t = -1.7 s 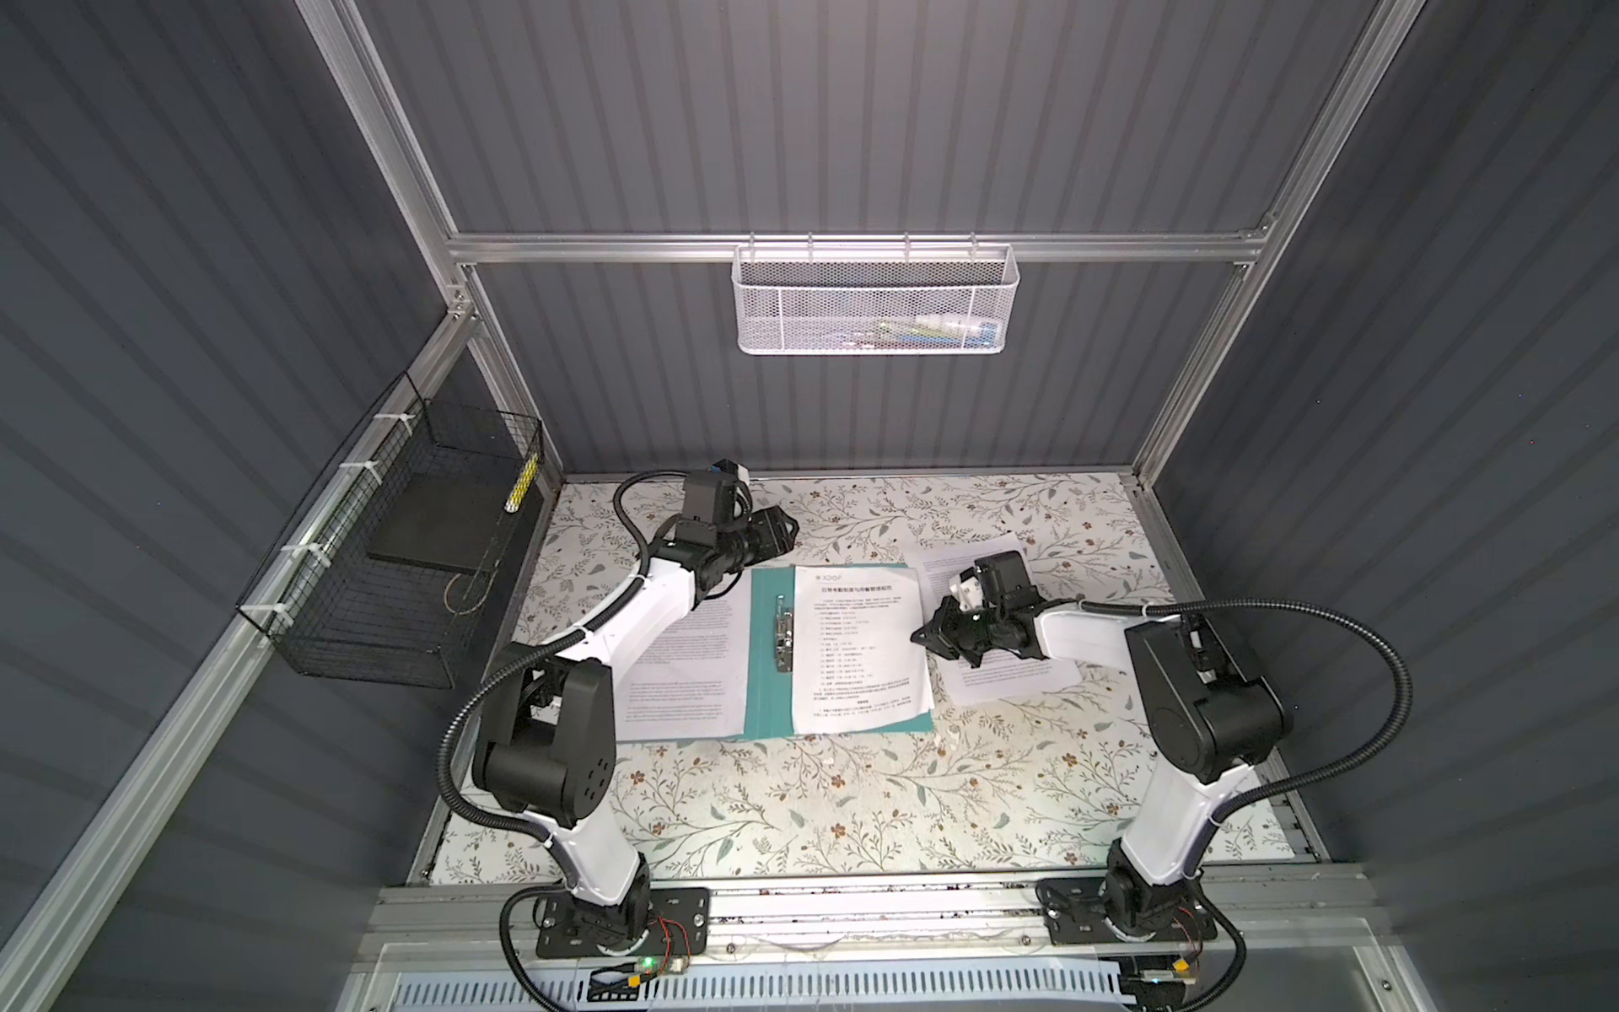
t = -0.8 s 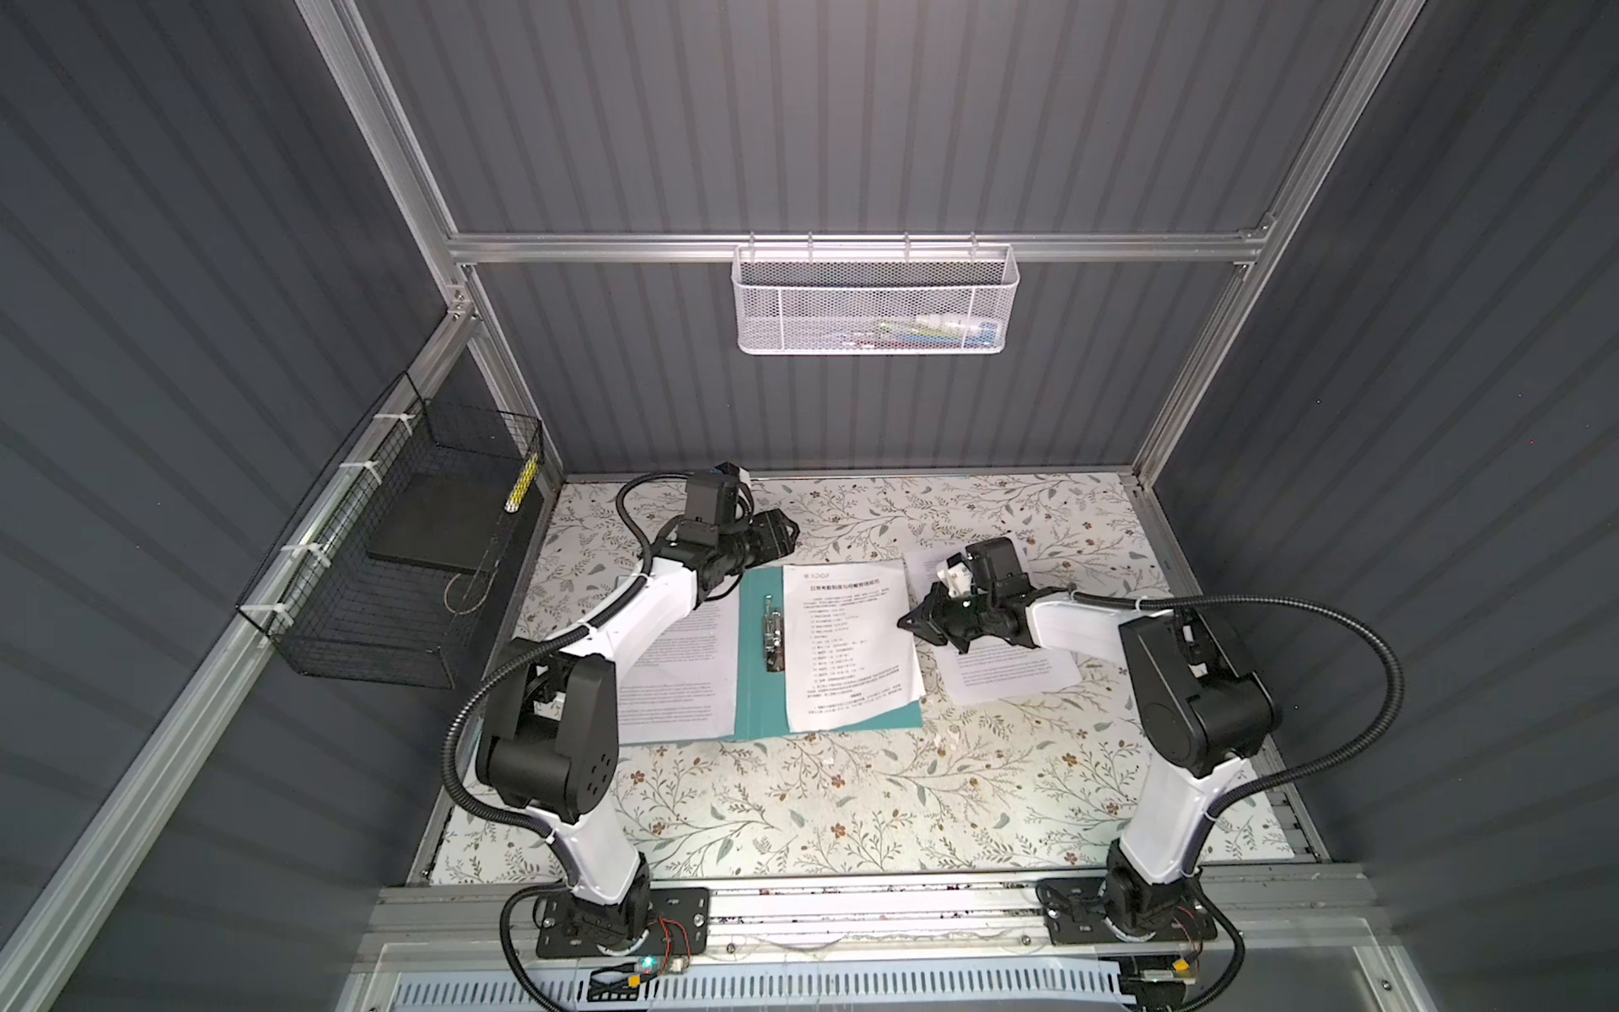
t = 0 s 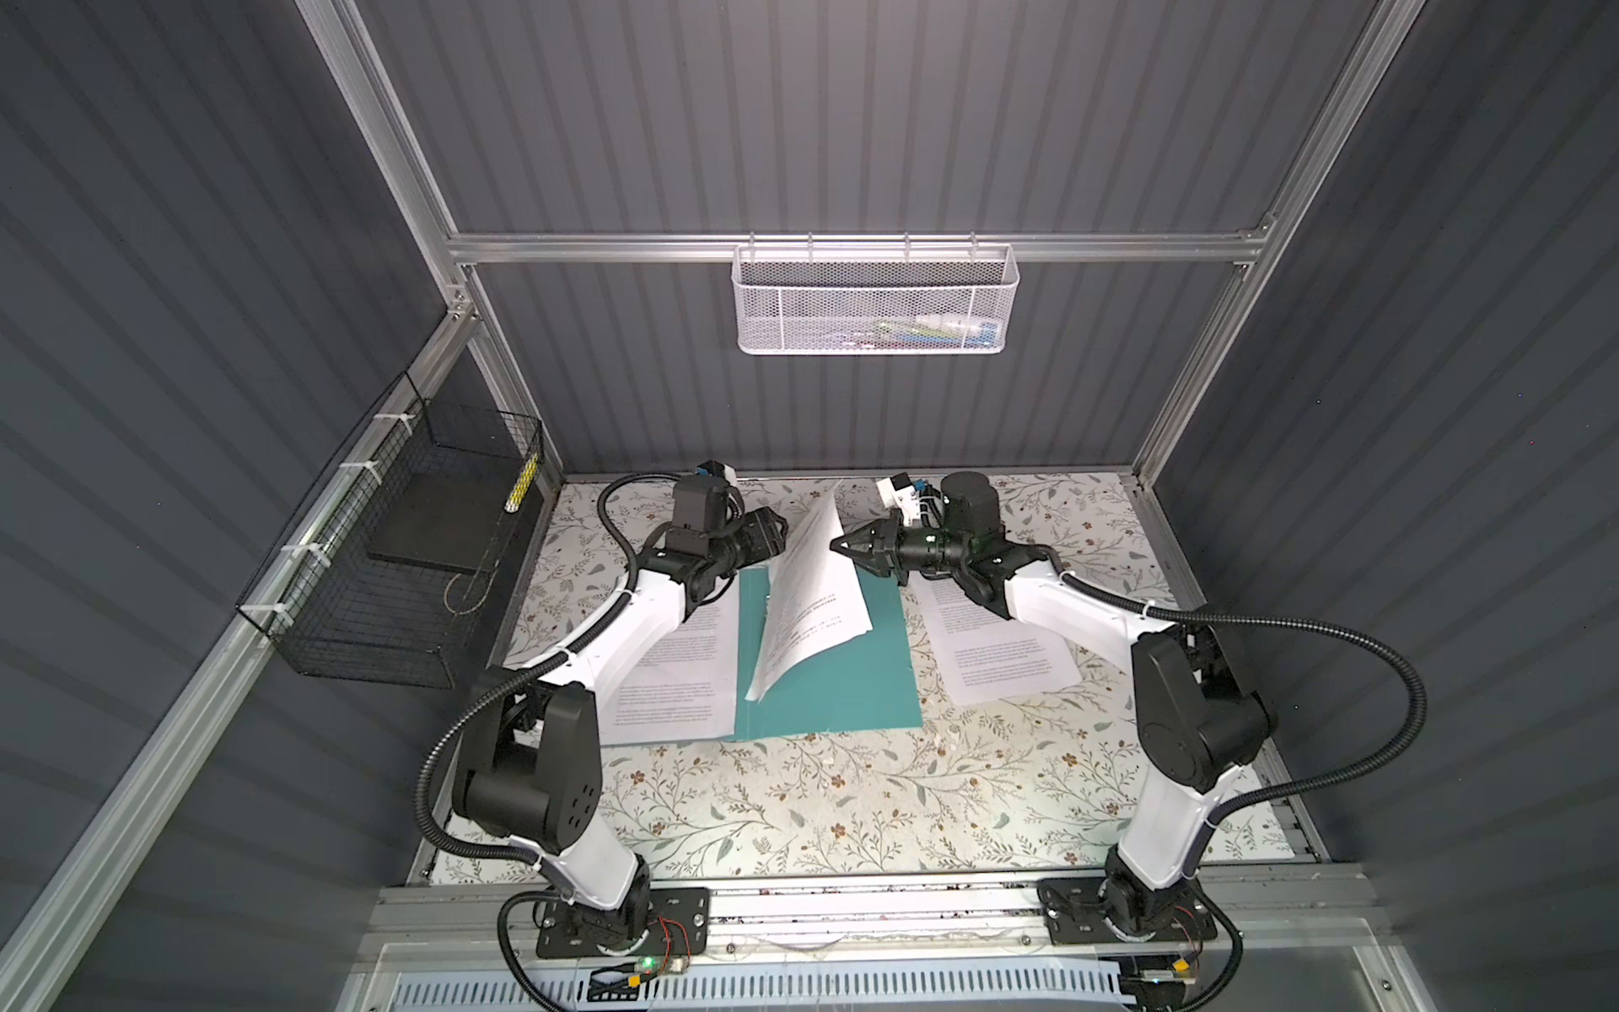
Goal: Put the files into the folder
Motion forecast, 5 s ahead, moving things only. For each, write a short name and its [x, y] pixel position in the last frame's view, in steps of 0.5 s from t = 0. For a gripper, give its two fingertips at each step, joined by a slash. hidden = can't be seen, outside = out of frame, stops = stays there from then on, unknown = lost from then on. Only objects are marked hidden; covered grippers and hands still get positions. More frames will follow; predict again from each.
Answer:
printed sheet with bold title: [809, 600] [805, 633] [819, 636] [834, 643] stops
robot's left gripper: [753, 536]/[786, 524] [753, 538]/[786, 526] [756, 545]/[788, 533] [759, 545]/[791, 533] [760, 545]/[793, 533] [762, 549]/[794, 537] [764, 552]/[795, 540] [764, 555]/[796, 542] [766, 555]/[798, 543] [766, 557]/[799, 544] [820, 542]/[855, 533]
robot's right gripper: [831, 546]/[831, 547] [839, 590]/[840, 590] [874, 615]/[875, 616] [886, 630]/[886, 630] [896, 641]/[896, 642] [896, 640]/[897, 641] [897, 641]/[898, 641] [898, 642]/[899, 643] [894, 640]/[895, 640] [884, 635]/[893, 643] [947, 566]/[967, 581]

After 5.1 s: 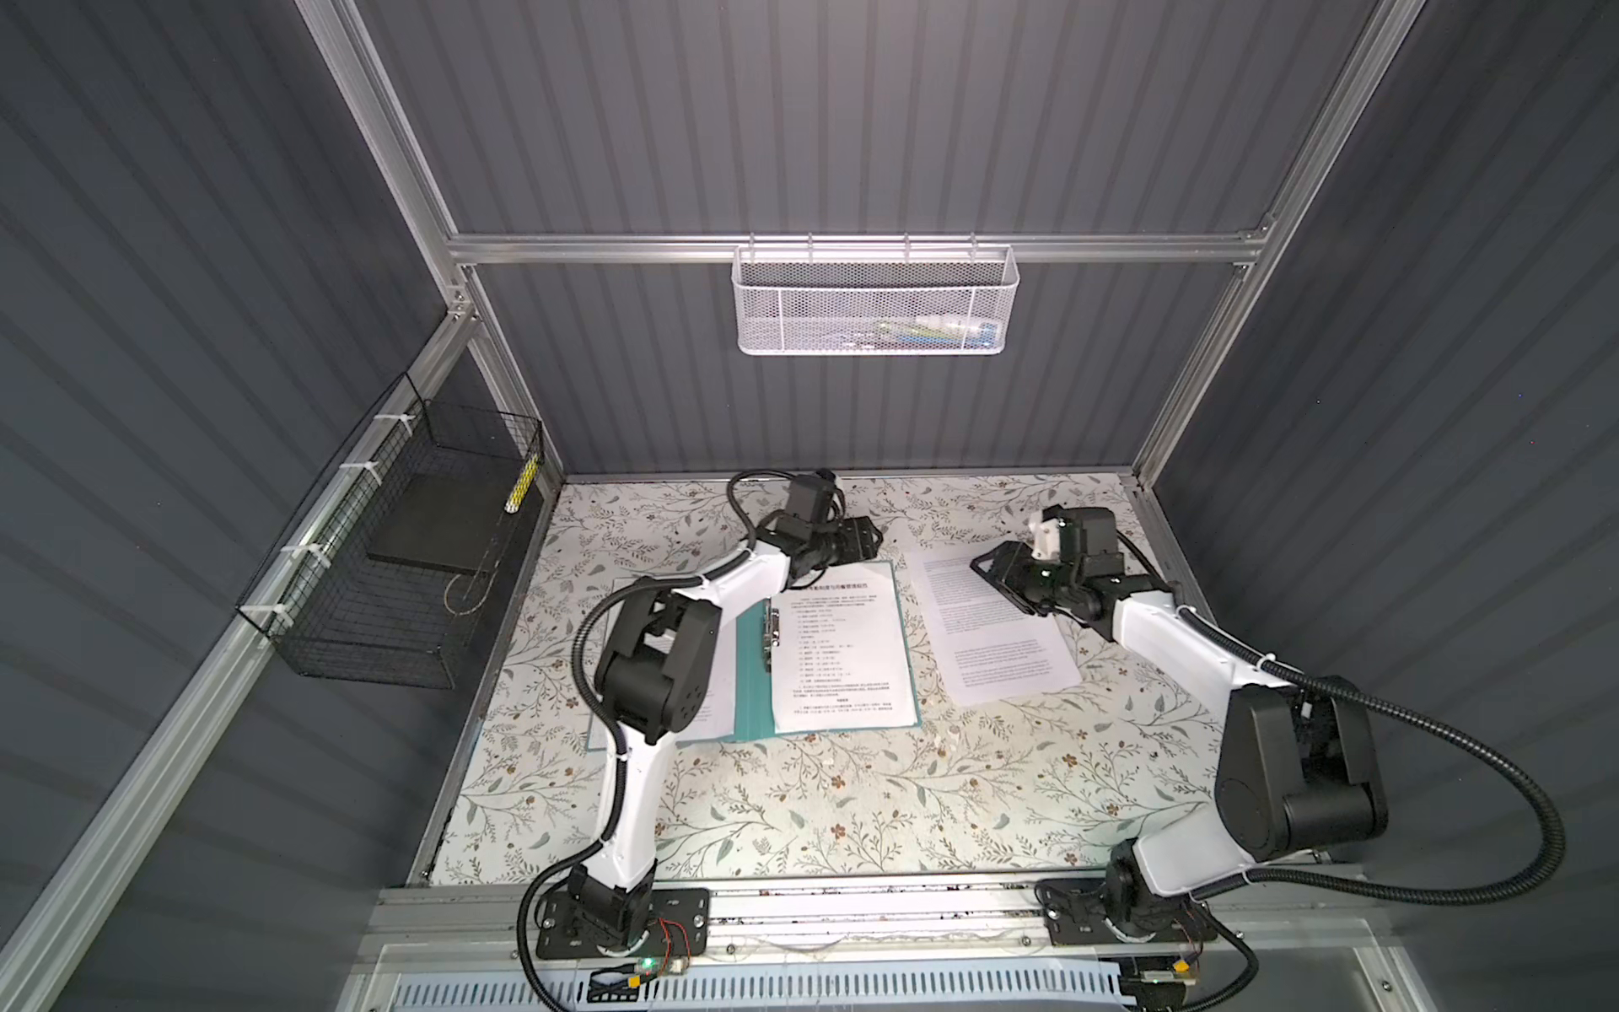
printed sheet with paragraphs: [992, 617] [992, 617] [992, 617] [992, 617] [992, 617] [983, 615] [978, 611] [971, 585] [939, 570] [906, 527] [870, 588]
robot's left gripper: [847, 542]/[881, 535] [891, 547]/[919, 541] [905, 555]/[929, 550] [910, 561]/[931, 558] [907, 560]/[928, 557] [904, 560]/[924, 556] [900, 560]/[920, 555] [831, 503]/[852, 491] [800, 508]/[822, 495] [766, 524]/[795, 508] [753, 540]/[784, 523]
robot's right gripper: [971, 563]/[991, 580] [1007, 580]/[1027, 599] [1073, 593]/[1098, 619] [1065, 615]/[1089, 643] [1045, 621]/[1066, 647] [1036, 622]/[1047, 636] [1041, 623]/[1041, 624] [1026, 562]/[1026, 562] [968, 531]/[969, 532] [923, 480]/[923, 480] [934, 595]/[935, 596]

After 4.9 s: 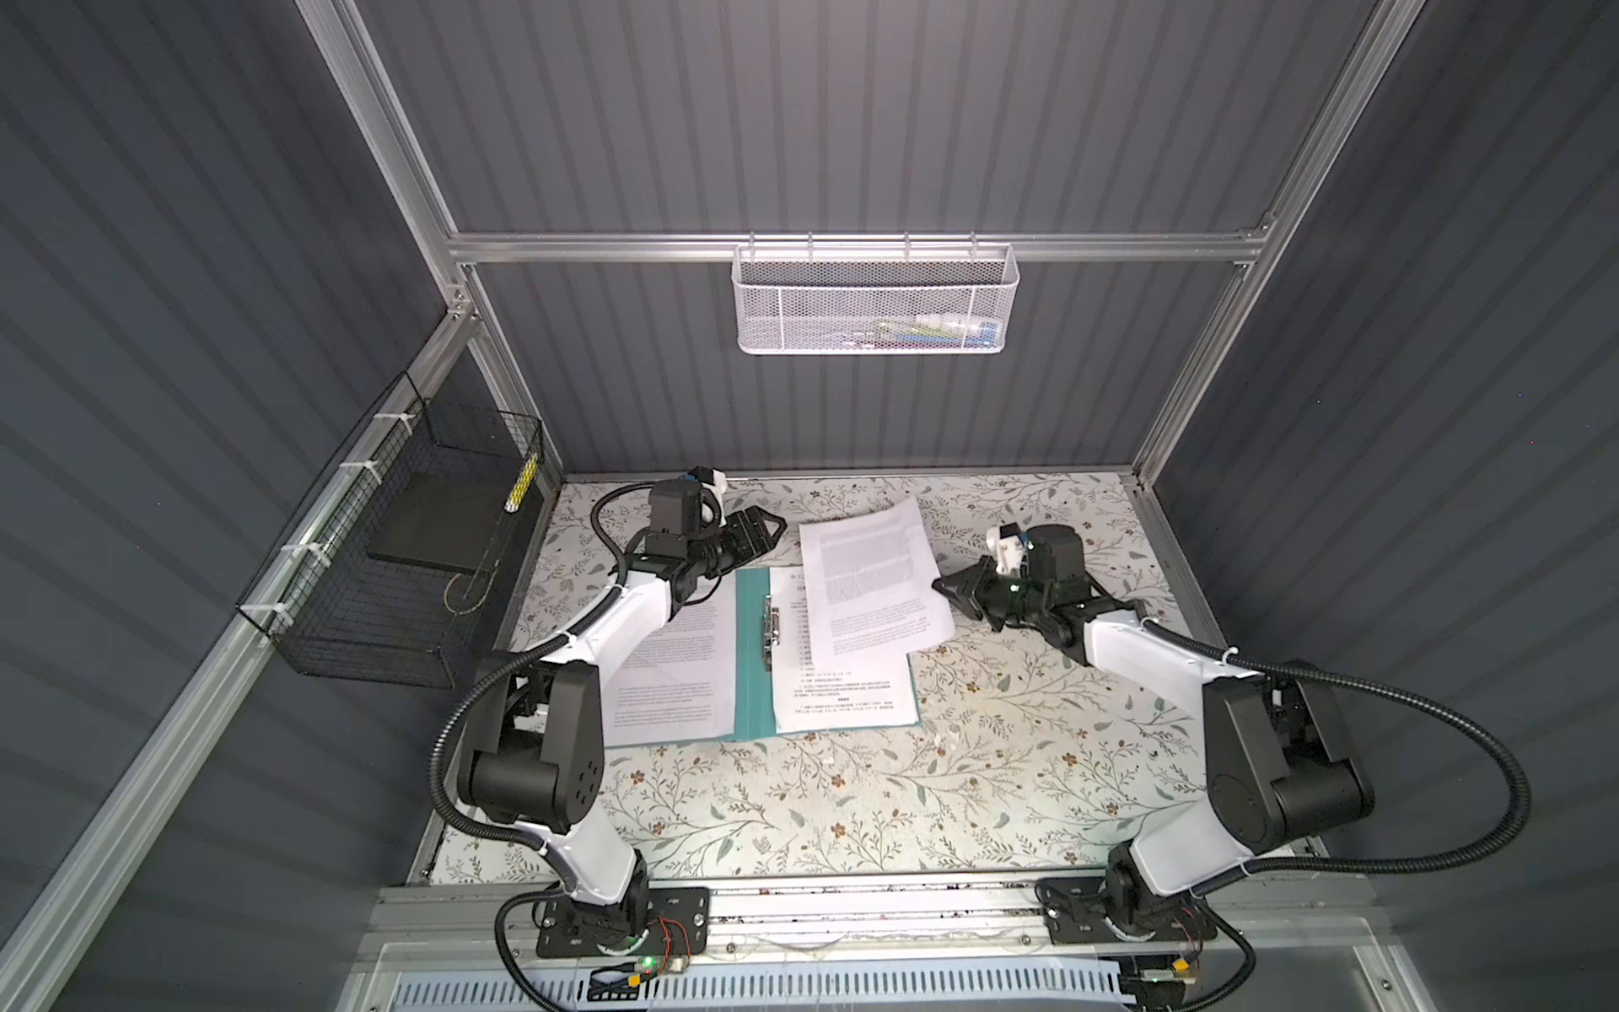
printed sheet with paragraphs: [873, 582] [850, 627] [843, 641] stops
robot's left gripper: [753, 540]/[784, 523] [752, 542]/[782, 526] [751, 547]/[782, 531] [751, 547]/[782, 531] [751, 551]/[782, 534] [751, 555]/[781, 538] [746, 562]/[778, 545] [707, 631]/[737, 618] [708, 669]/[734, 658] stops
robot's right gripper: [934, 585]/[934, 585] [912, 625]/[913, 625] [901, 638]/[901, 639] [916, 646]/[916, 647] [898, 648]/[899, 649] [891, 642]/[905, 656] [900, 590]/[921, 603] [837, 521]/[845, 523] [768, 549]/[781, 551] [759, 575]/[777, 578] [756, 588]/[772, 591]

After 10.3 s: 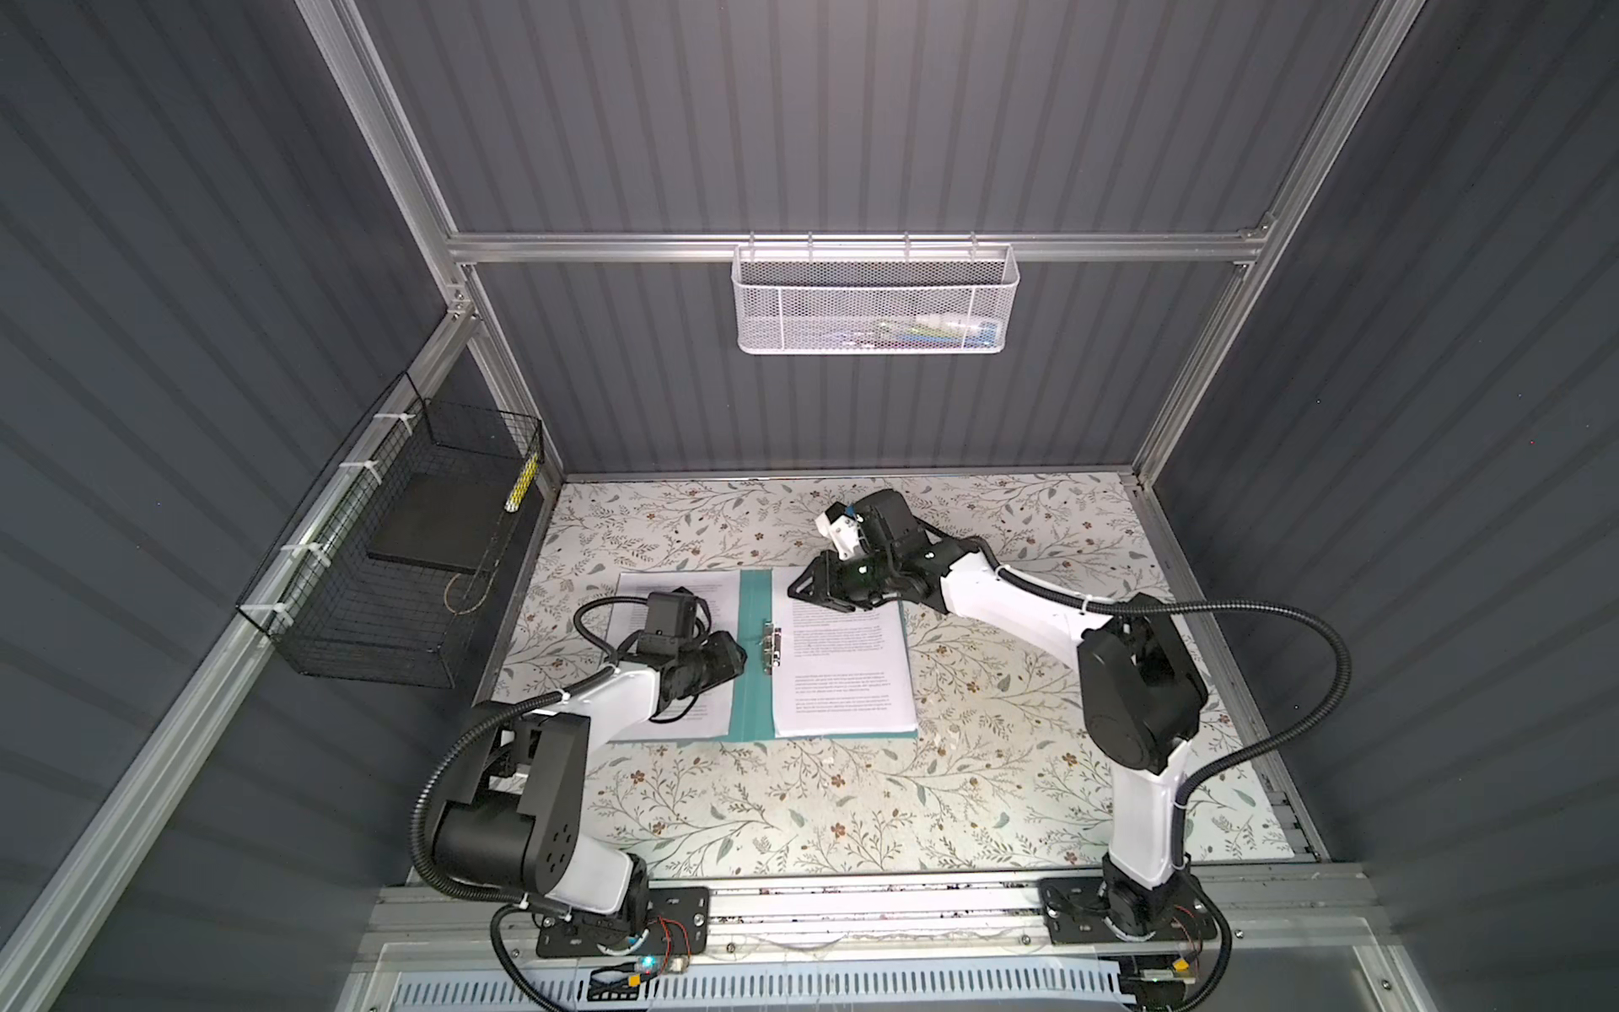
teal folder: [751, 655] [751, 655] [751, 655] [758, 654] [786, 647] [812, 638] stops
printed sheet with paragraphs: [840, 650] [840, 650] [840, 650] [846, 649] [870, 642] [894, 632] stops
robot's left gripper: [721, 665]/[744, 654] [713, 627]/[738, 615] [727, 647]/[752, 632] [762, 643]/[784, 626] [791, 637]/[811, 619] [818, 626]/[838, 608] [787, 597]/[819, 578] [716, 646]/[748, 633] [719, 675]/[749, 662] [719, 688]/[748, 676] [720, 689]/[748, 677]
robot's right gripper: [788, 594]/[799, 597] [777, 636]/[784, 640] [801, 645]/[809, 650] [811, 644]/[818, 650] [832, 634]/[839, 640] [852, 614]/[858, 620] [840, 609]/[846, 616] [821, 627]/[826, 633] stops

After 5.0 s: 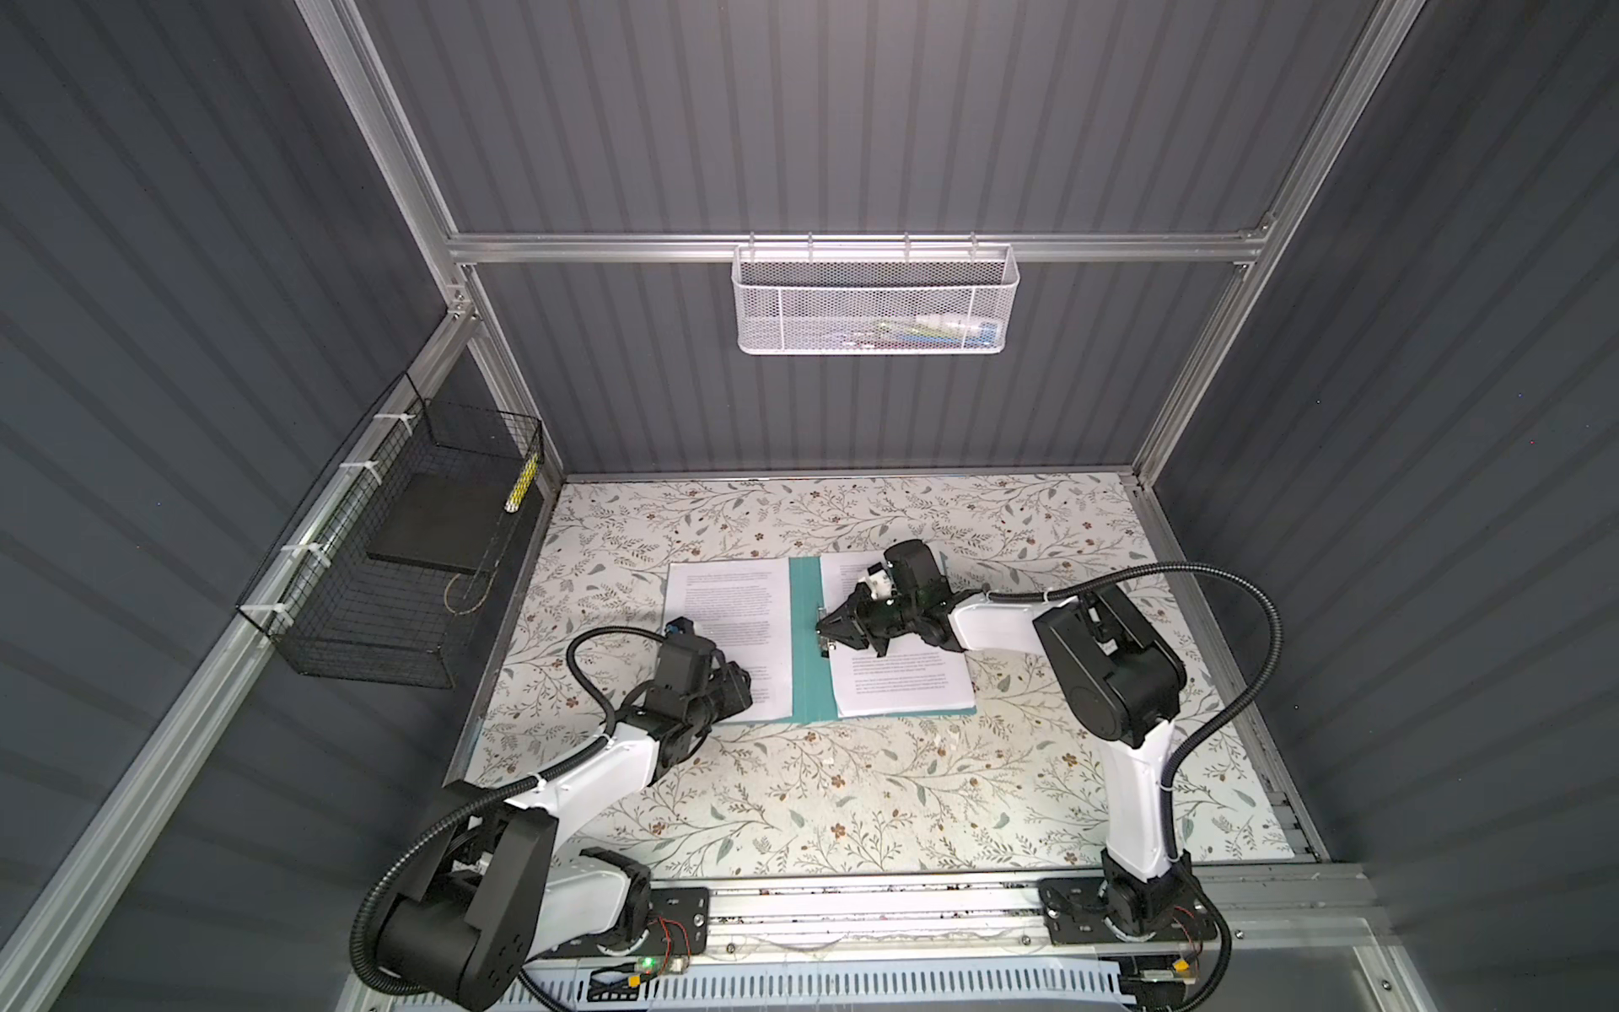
robot's left gripper: [720, 689]/[748, 677] [721, 694]/[747, 683] [722, 695]/[748, 683] [728, 688]/[750, 677] [730, 683]/[752, 672] [731, 682]/[752, 671] [733, 678]/[753, 667] [733, 675]/[753, 665] [733, 673]/[754, 663] [725, 677]/[756, 664] [704, 602]/[746, 589]
robot's right gripper: [816, 627]/[819, 632] [816, 628]/[818, 632] [820, 636]/[820, 637] [824, 643]/[825, 644] [833, 648]/[834, 648] [841, 647]/[841, 648] [834, 641]/[835, 642] [824, 635]/[825, 636] [826, 645]/[827, 645] [841, 637]/[855, 647] [917, 567]/[949, 581]

